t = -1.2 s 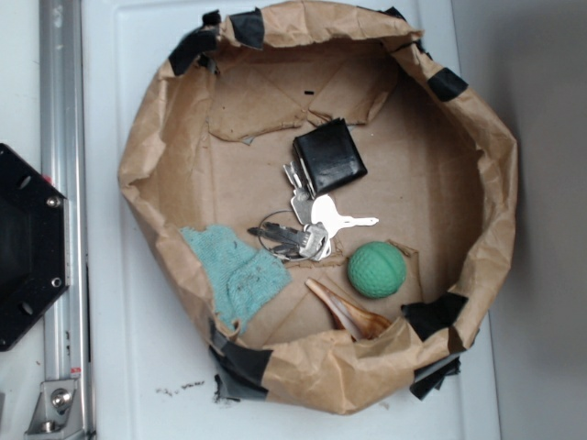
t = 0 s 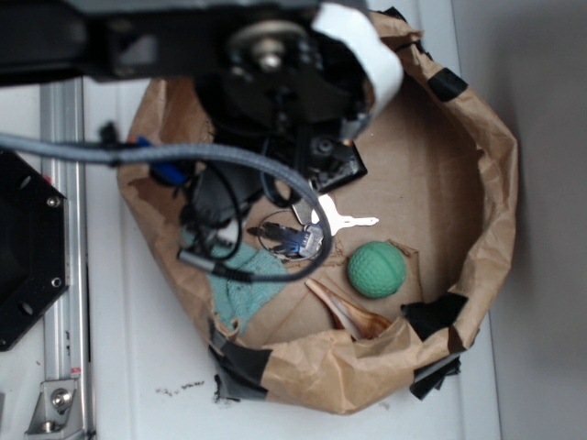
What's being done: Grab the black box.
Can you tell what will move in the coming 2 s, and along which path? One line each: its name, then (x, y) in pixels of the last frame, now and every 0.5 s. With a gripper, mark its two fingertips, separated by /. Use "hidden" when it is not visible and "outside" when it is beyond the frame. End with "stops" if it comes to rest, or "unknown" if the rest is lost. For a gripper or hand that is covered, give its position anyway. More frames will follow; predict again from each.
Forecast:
robot's right gripper: (278, 116)/(242, 211) (316, 111)/(259, 173) (346, 118)/(290, 170) (369, 136)/(330, 171) (358, 125)/(321, 162)

